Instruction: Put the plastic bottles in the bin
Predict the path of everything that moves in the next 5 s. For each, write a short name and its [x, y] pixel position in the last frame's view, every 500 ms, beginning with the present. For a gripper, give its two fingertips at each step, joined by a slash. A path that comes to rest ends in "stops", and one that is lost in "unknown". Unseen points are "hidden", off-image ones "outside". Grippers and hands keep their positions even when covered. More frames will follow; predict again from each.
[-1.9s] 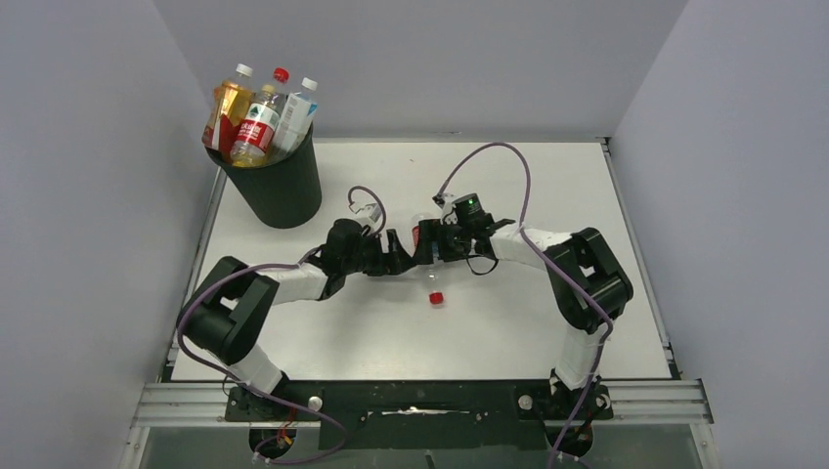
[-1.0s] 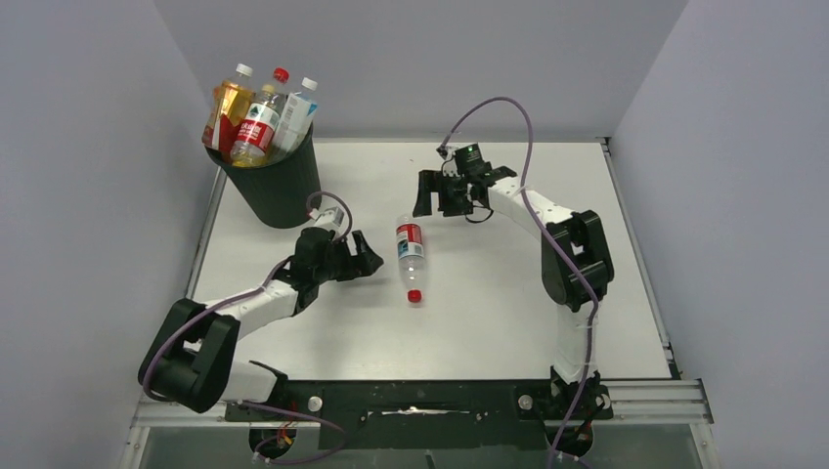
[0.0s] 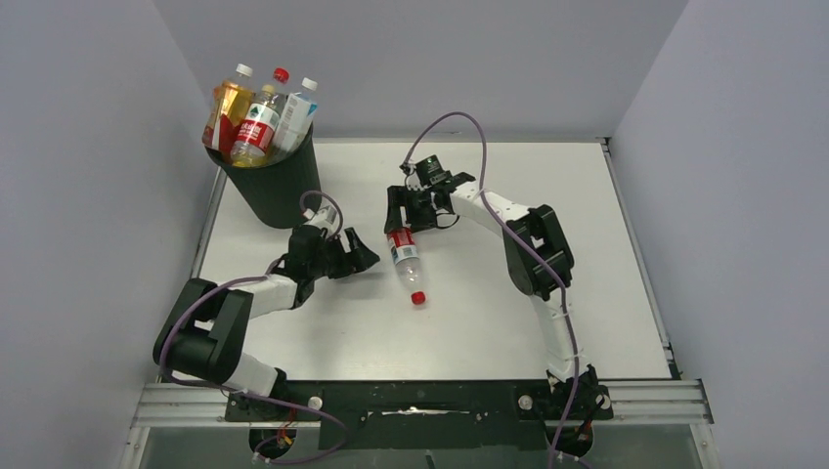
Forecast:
clear bottle with red cap: [405, 257] [409, 253] [420, 185] [410, 150] [400, 138] [427, 170] [445, 182] [449, 187] [452, 190] [459, 197] [465, 203]
robot's left gripper: [357, 262]/[377, 257] [355, 262]/[374, 255] [328, 238]/[350, 230] [288, 211]/[316, 197] [214, 212]/[240, 185] [185, 190]/[199, 167] [222, 172]/[231, 158] [284, 164]/[302, 143] [278, 175]/[295, 144] [278, 176]/[286, 150] [269, 179]/[276, 150]
robot's right gripper: [387, 232]/[408, 231] [393, 230]/[409, 229] [405, 146]/[423, 144] [415, 123]/[434, 119] [393, 91]/[410, 86] [425, 132]/[442, 126] [440, 147]/[456, 142] [444, 151]/[460, 145] [446, 155]/[462, 149] [454, 163]/[469, 158] [460, 166]/[475, 161]

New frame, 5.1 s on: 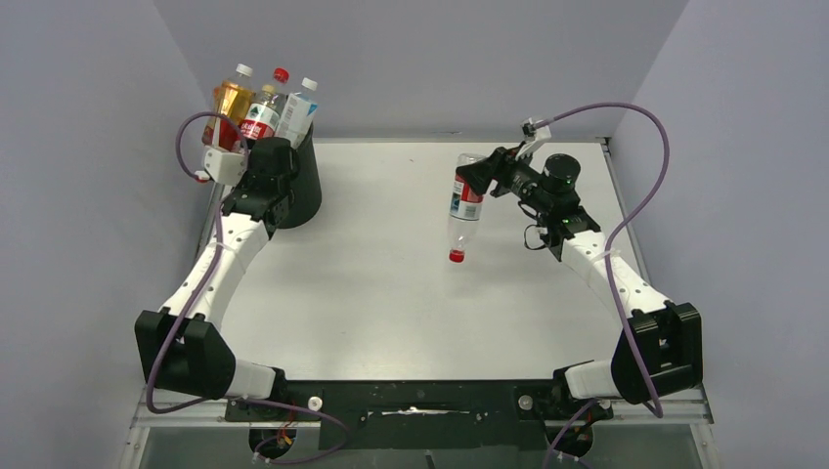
amber bottle with white cap: [228, 113] [228, 111] [233, 105] [238, 102] [242, 101] [240, 101] stops
robot's left gripper: [271, 181]/[278, 152] [277, 173]/[281, 155] [274, 167]/[277, 154] [283, 162]/[287, 150] [291, 160]/[293, 149] [279, 162]/[281, 152] [250, 163]/[252, 153] [261, 167]/[264, 155] [266, 163]/[268, 156] [254, 163]/[255, 157] [254, 163]/[254, 158]

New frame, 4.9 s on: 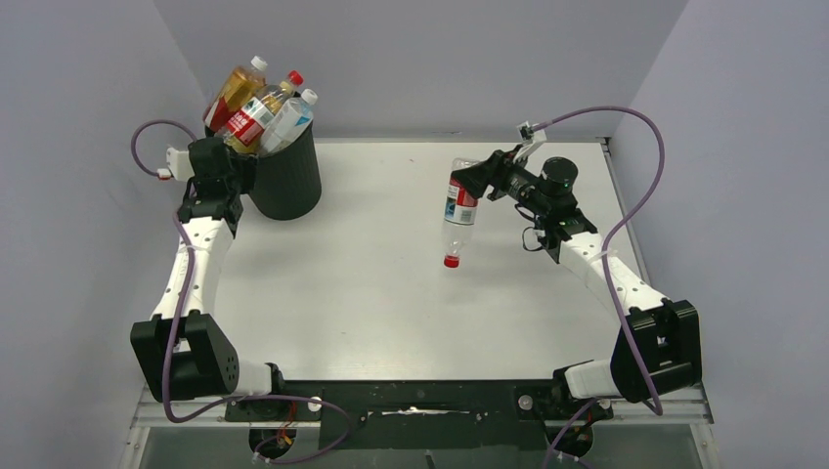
clear bottle with red cap: [460, 210] [457, 211] [451, 211] [444, 211] [437, 202] [414, 191] [383, 184] [362, 150] [320, 137] [305, 128] [293, 134]
black bin: [273, 165] [274, 167] [276, 171] [282, 176] [287, 181] [295, 187] [301, 189] stops
amber bottle with white cap: [234, 97] [236, 98] [238, 101] [255, 101] [259, 109] [268, 117] [267, 124] stops
yellowish bottle with red label: [255, 117] [254, 119] [256, 123] [273, 127] [278, 135] [284, 144] [287, 148] [288, 148] [285, 150] stops
clear bottle with blue-white label: [286, 124] [287, 127] [289, 131] [304, 139] [310, 149] [316, 158] stops
robot's left gripper: [254, 163]/[254, 157] [253, 165]/[254, 159] [255, 169]/[256, 163] [265, 169]/[265, 165] [271, 182]/[271, 178] [276, 191]/[276, 187] [283, 199]/[285, 184] [283, 202]/[288, 185] [230, 182]/[241, 162] [209, 189]/[226, 165] [189, 182]/[208, 157]
robot's right gripper: [455, 173]/[469, 168] [452, 174]/[466, 170] [445, 174]/[459, 169] [436, 174]/[450, 169] [430, 167]/[446, 160] [406, 150]/[423, 139] [366, 148]/[383, 136] [345, 115]/[363, 99] [303, 106]/[320, 87] [287, 101]/[304, 81] [279, 111]/[296, 91]

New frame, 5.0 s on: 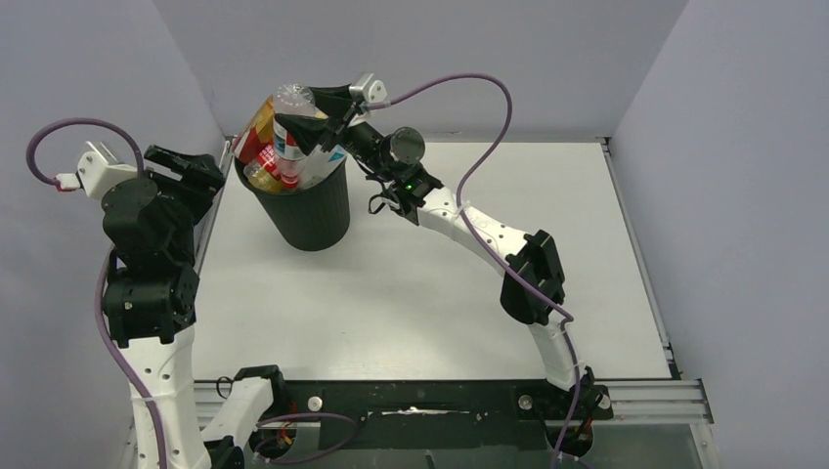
clear bottle with red cap: [293, 135] [289, 145] [284, 152] [287, 154] stops
robot's left gripper: [188, 182]/[207, 157] [188, 186]/[208, 161] [193, 192]/[213, 167] [196, 193]/[216, 168] [198, 191]/[217, 167] [198, 193]/[217, 168] [185, 200]/[212, 164] [209, 251]/[233, 218] [221, 266]/[239, 237] [215, 236]/[234, 211] [231, 208]/[252, 188]
robot's right gripper: [279, 111]/[296, 91] [277, 127]/[294, 107] [277, 142]/[294, 124] [281, 148]/[298, 129] [279, 158]/[306, 129] [286, 152]/[315, 120] [355, 152]/[391, 117] [448, 159]/[490, 134] [451, 177]/[491, 154] [448, 187]/[486, 166] [452, 197]/[488, 179]

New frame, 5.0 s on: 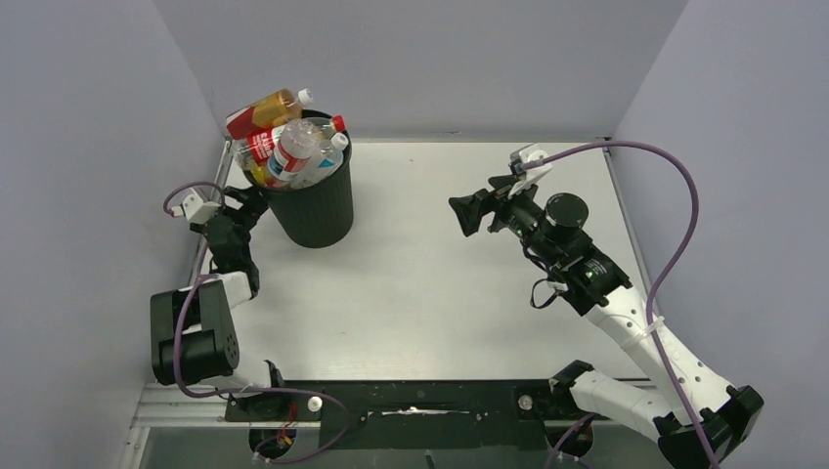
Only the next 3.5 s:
clear bottle with red cap: [291, 152] [343, 138] [403, 126] [451, 116] stops
black bin: [306, 187] [347, 175] [392, 165] [424, 160] stops
amber bottle with white cap: [266, 113] [312, 102] [365, 92] [402, 89] stops
yellowish bottle with red label: [281, 141] [328, 129] [381, 118] [416, 114] stops
clear bottle with blue-white label: [319, 162] [364, 150] [418, 139] [455, 135] stops
robot's left gripper: [232, 207]/[254, 187] [272, 189]/[296, 175] [315, 177]/[340, 168] [362, 179]/[389, 178] [327, 198]/[357, 194] [280, 251]/[312, 240] [260, 269]/[293, 259] [261, 248]/[293, 241]
robot's right gripper: [453, 197]/[489, 179] [476, 191]/[512, 180] [493, 195]/[529, 188] [512, 193]/[549, 191] [536, 221]/[572, 230] [559, 254]/[594, 268] [567, 249]/[602, 263] [564, 242]/[600, 252]

